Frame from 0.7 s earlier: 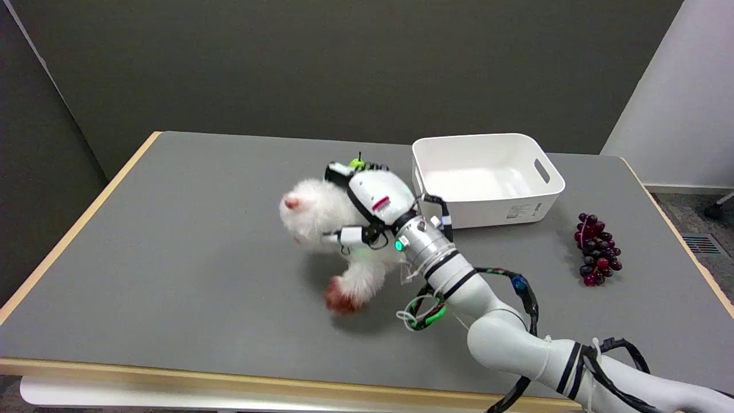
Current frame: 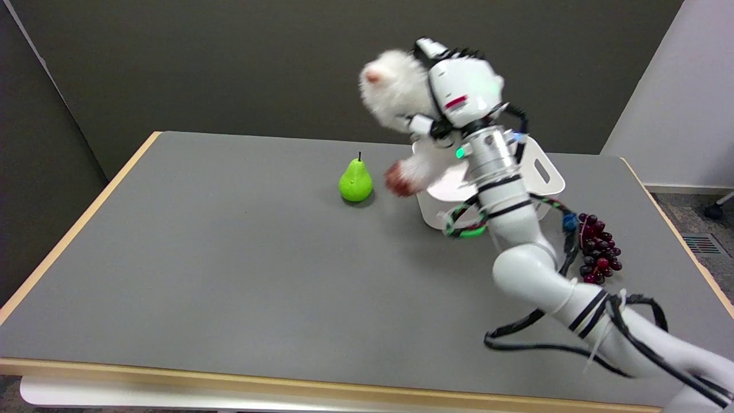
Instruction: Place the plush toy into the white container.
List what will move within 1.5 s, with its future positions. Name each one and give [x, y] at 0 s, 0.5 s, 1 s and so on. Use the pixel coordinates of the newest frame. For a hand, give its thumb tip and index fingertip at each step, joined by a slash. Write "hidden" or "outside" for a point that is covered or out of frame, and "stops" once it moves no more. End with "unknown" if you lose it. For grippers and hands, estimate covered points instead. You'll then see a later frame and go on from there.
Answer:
white fluffy plush toy: [425, 114] [480, 106] [487, 137] [497, 178]
white five-fingered robot hand: [401, 118]/[416, 52] [458, 101]/[479, 44] [478, 101]/[510, 42] [493, 116]/[542, 63]

